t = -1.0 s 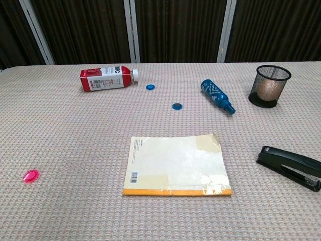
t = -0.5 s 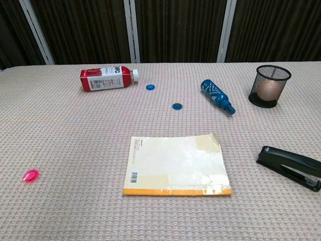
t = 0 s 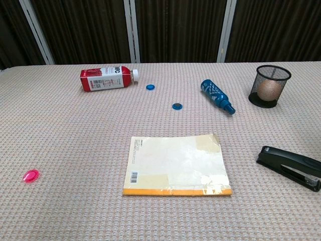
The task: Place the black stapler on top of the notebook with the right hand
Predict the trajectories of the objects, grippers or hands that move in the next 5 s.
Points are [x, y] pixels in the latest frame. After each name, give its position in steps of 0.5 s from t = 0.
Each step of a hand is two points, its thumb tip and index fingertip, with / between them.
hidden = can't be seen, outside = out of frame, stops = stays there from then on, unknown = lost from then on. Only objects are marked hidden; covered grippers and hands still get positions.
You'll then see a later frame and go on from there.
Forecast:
black stapler: [291, 167] [291, 167] [291, 167] [291, 167] [291, 167] [291, 167] [292, 169] [282, 159] [228, 154] [184, 159] [176, 165]
right robot hand: outside [320, 173]/[303, 103] [286, 185]/[264, 119] [274, 172]/[259, 123] [289, 173]/[278, 128] [282, 177]/[272, 137] [283, 178]/[290, 157] [274, 171]/[281, 150] [221, 167]/[228, 143] [179, 171]/[184, 148] [172, 177]/[159, 134]

